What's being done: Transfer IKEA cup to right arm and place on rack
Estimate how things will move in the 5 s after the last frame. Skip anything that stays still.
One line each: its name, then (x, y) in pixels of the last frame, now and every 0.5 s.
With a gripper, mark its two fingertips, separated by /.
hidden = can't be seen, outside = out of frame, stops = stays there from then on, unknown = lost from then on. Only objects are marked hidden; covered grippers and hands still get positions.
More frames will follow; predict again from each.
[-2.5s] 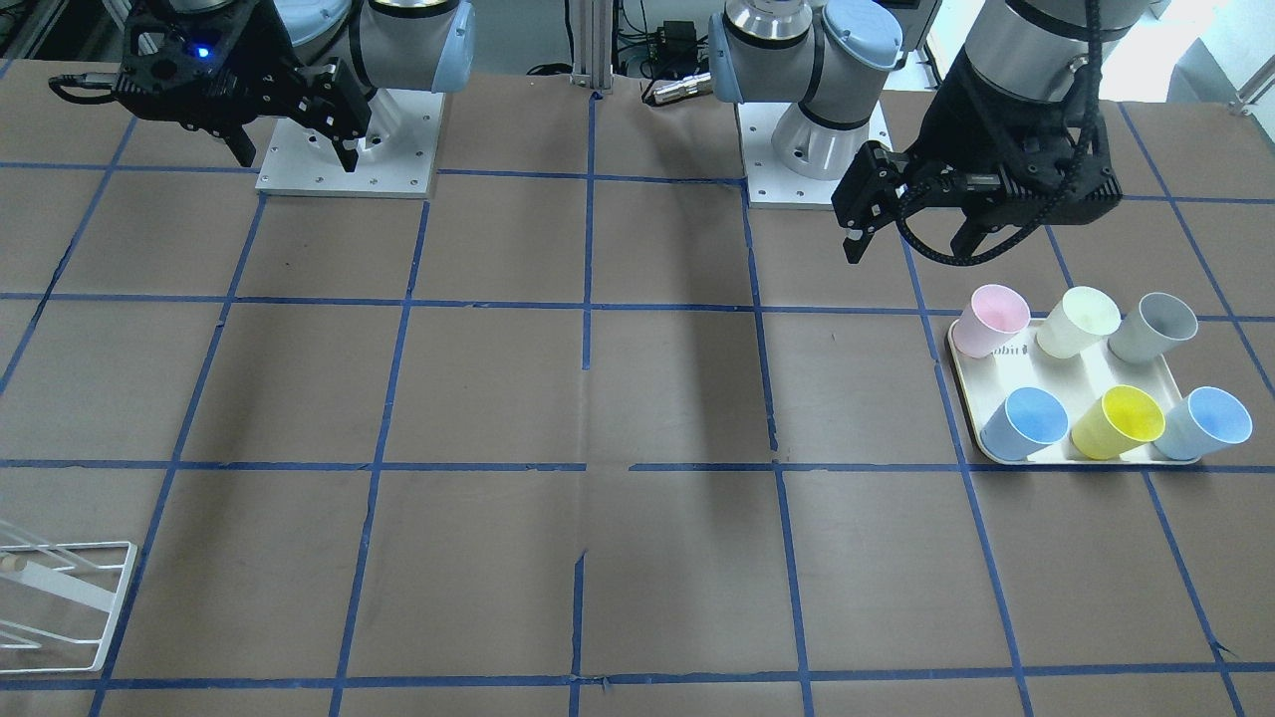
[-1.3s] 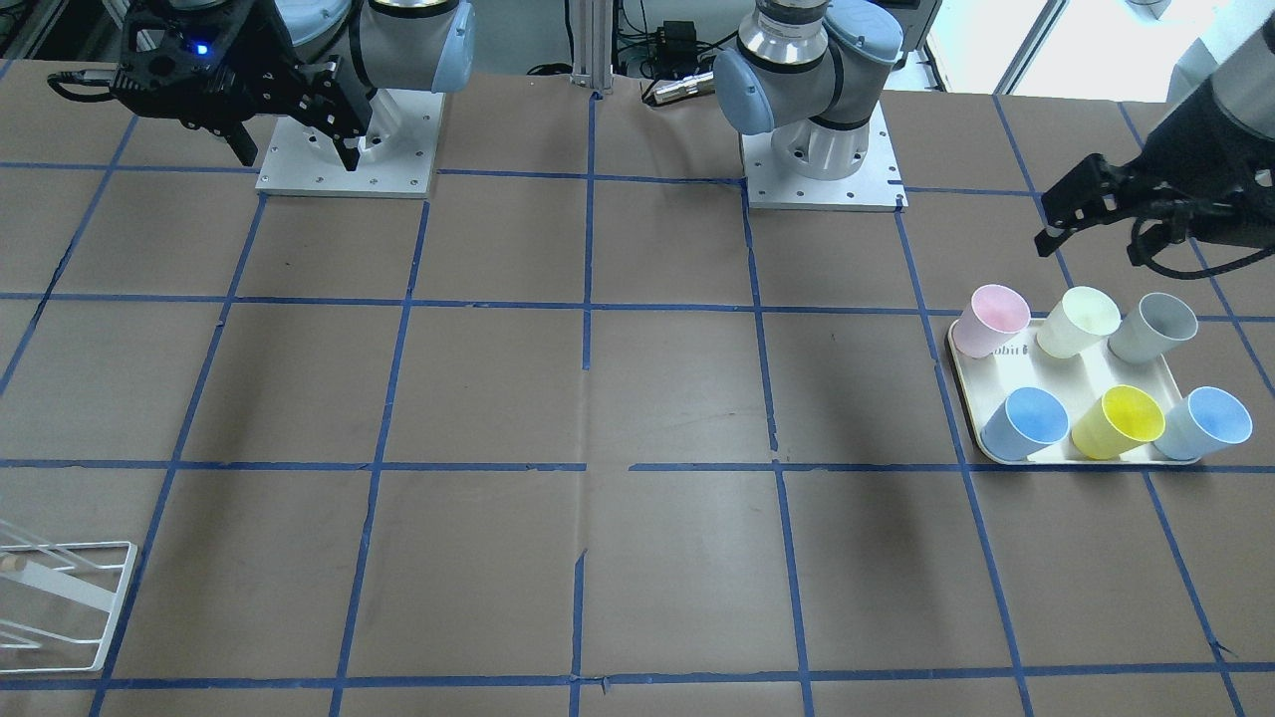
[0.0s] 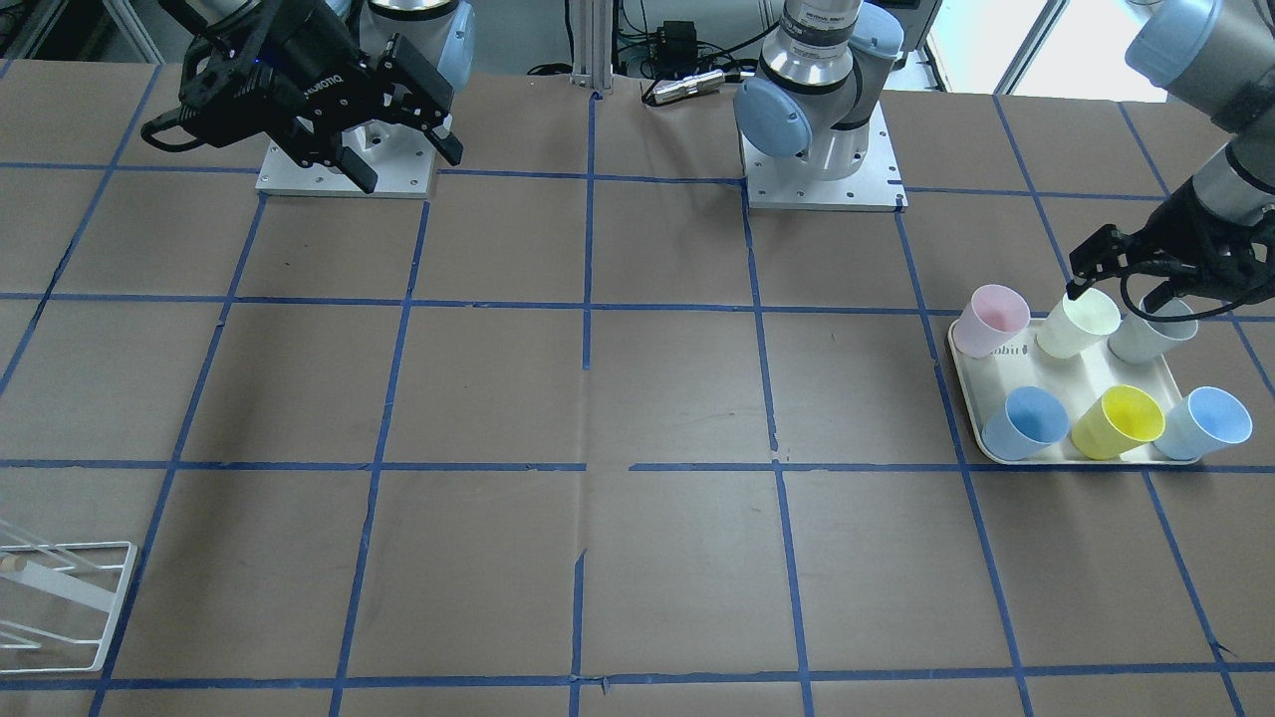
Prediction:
light blue cup: (1024, 422) (1024, 422) (1024, 422) (1024, 422) (1024, 422) (1024, 422) (1024, 420) (1018, 399) (932, 330) (763, 234) (653, 170)
robot's left gripper: (1139, 308)/(1068, 296) (1127, 363)/(1058, 359) (1111, 409)/(1042, 403) (1103, 422)/(1035, 414) (1090, 425)/(1029, 417) (1076, 426)/(1029, 420) (1051, 424)/(1048, 423) (1071, 411)/(1069, 411) (966, 344)/(964, 344) (790, 254)/(789, 252) (648, 187)/(648, 185)
robot's right gripper: (451, 162)/(375, 185) (483, 116)/(432, 169) (487, 70)/(470, 151) (492, 72)/(487, 152) (494, 73)/(497, 141) (489, 52)/(500, 137) (492, 63)/(503, 147) (490, 71)/(503, 152) (487, 72)/(503, 154) (485, 103)/(503, 176) (485, 115)/(503, 185)

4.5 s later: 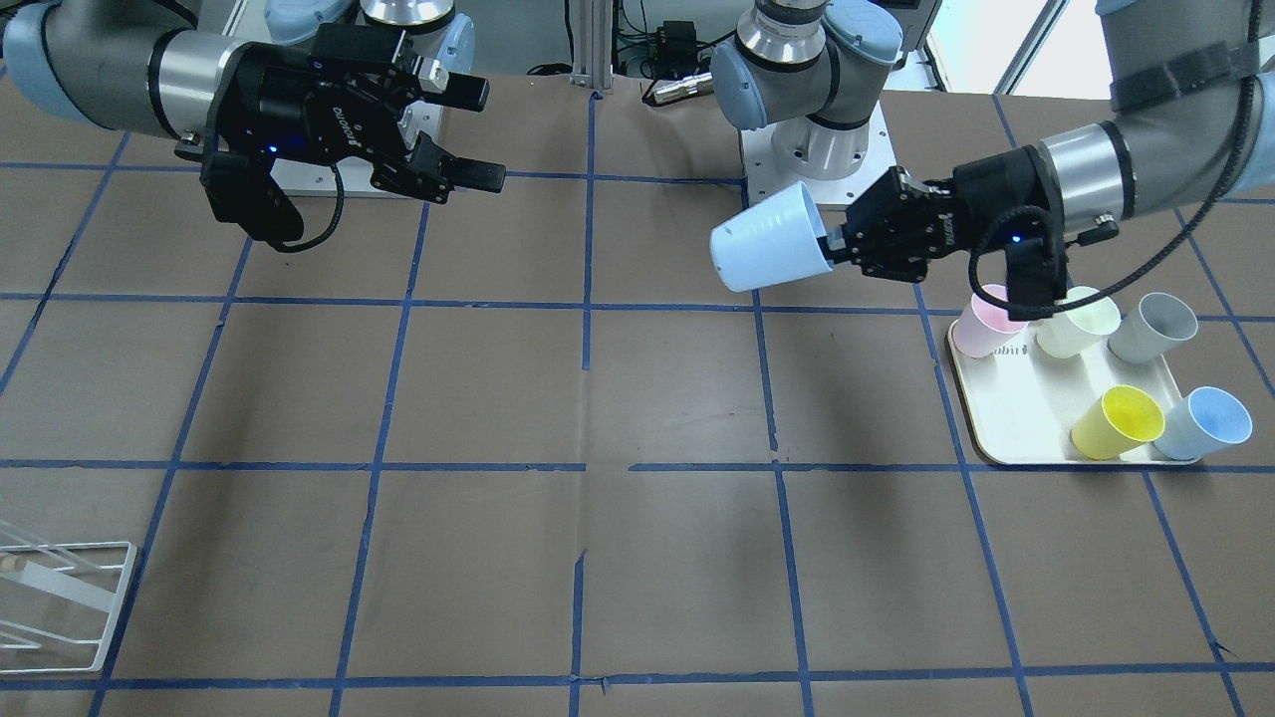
light blue cup: (771, 239) (660, 175) (581, 127) (570, 114) (570, 107) (570, 106) (570, 106) (512, 129) (444, 156) (367, 184) (271, 214)
robot's left gripper: (802, 261)/(801, 260) (655, 191)/(655, 189) (603, 159)/(603, 156) (592, 149)/(592, 146) (591, 141)/(591, 139) (591, 141)/(591, 139) (590, 136)/(590, 132) (591, 146)/(590, 115) (603, 152)/(604, 105) (656, 185)/(649, 142) (752, 280)/(714, 256)
robot's right gripper: (486, 101)/(503, 174) (485, 116)/(502, 185) (489, 119)/(506, 185) (509, 102)/(523, 169) (527, 85)/(537, 153) (536, 97)/(543, 147) (535, 102)/(543, 146) (520, 102)/(529, 147) (438, 130)/(459, 174) (345, 169)/(351, 206) (275, 194)/(243, 219)

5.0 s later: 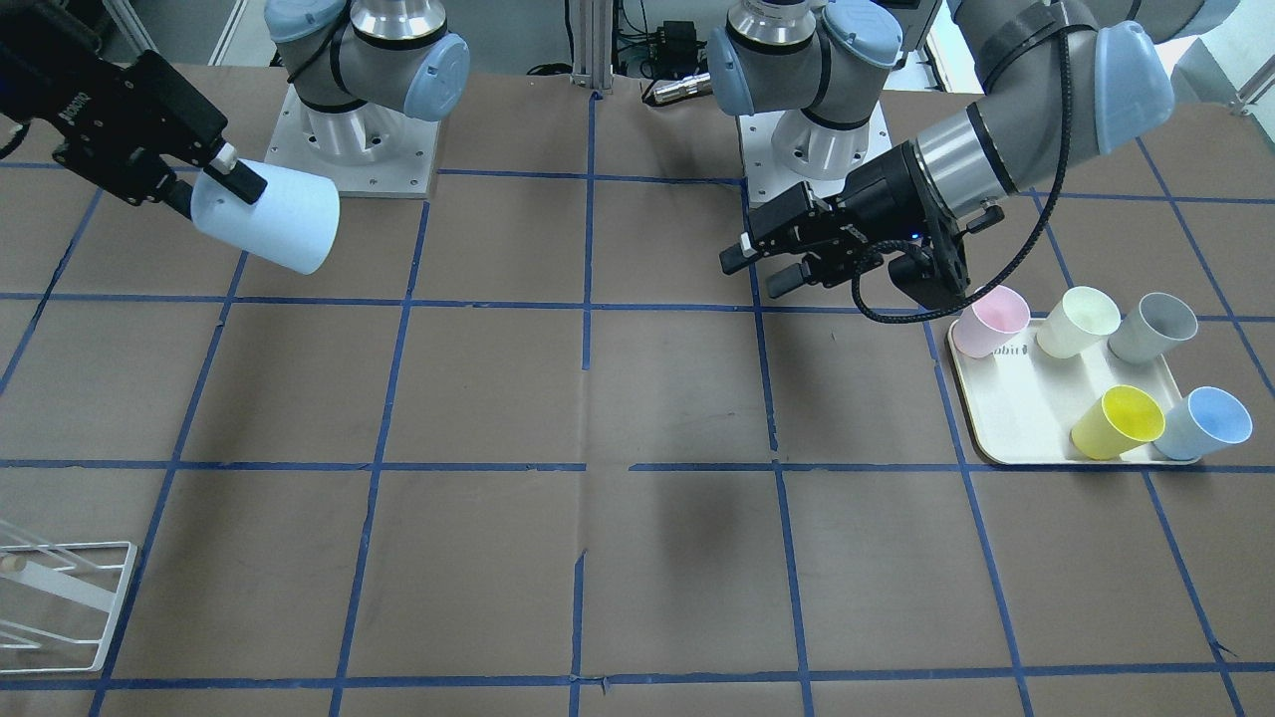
light blue cup: (267, 215) (164, 286) (61, 358) (1, 422) (0, 447) (1, 468) (6, 482) (14, 494) (25, 505) (28, 511) (30, 518)
robot's left gripper: (758, 284)/(719, 261) (862, 307)/(781, 297) (921, 253)/(821, 249) (927, 252)/(826, 243) (946, 242)/(846, 234) (939, 240)/(840, 233) stops
robot's right gripper: (270, 196)/(236, 220) (147, 238)/(80, 251) (36, 321)/outside outside outside outside outside (13, 487)/outside (32, 497)/outside (35, 500)/outside (34, 488)/outside

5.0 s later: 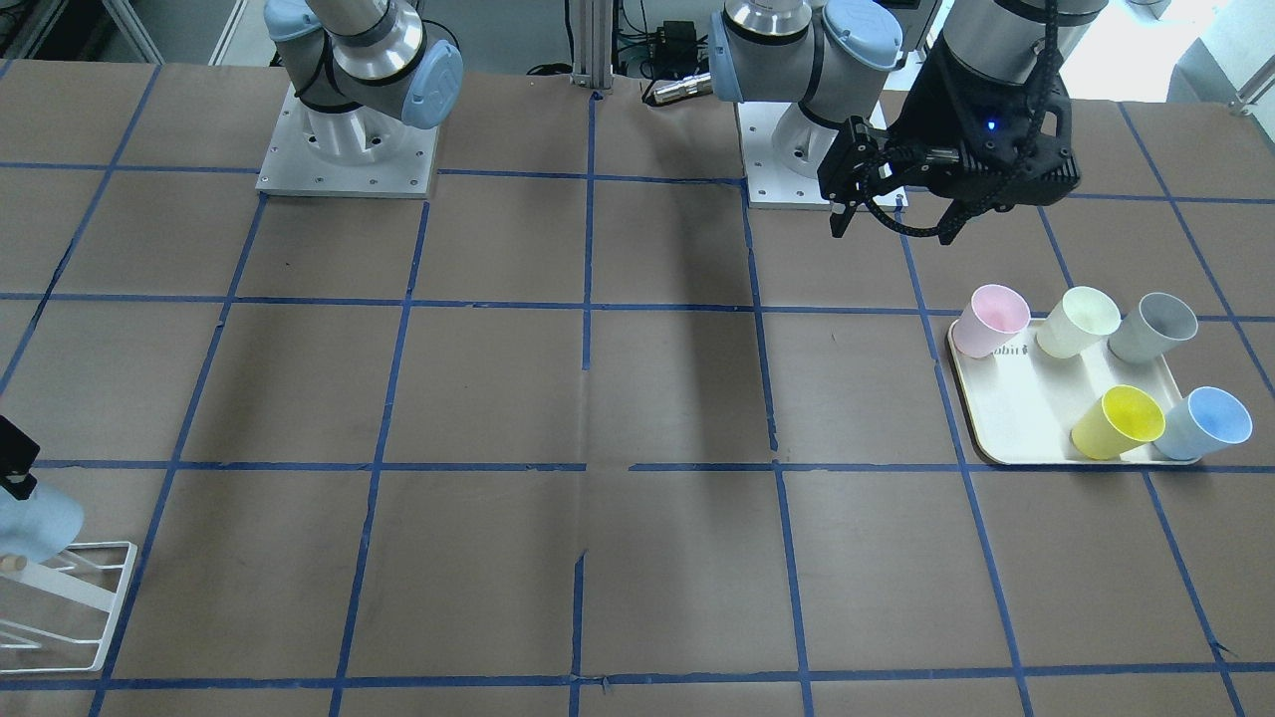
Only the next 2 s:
robot's right gripper: (34, 487)/outside (53, 401)/outside (184, 306)/(91, 299) (327, 252)/(232, 245) (337, 207)/(242, 198)

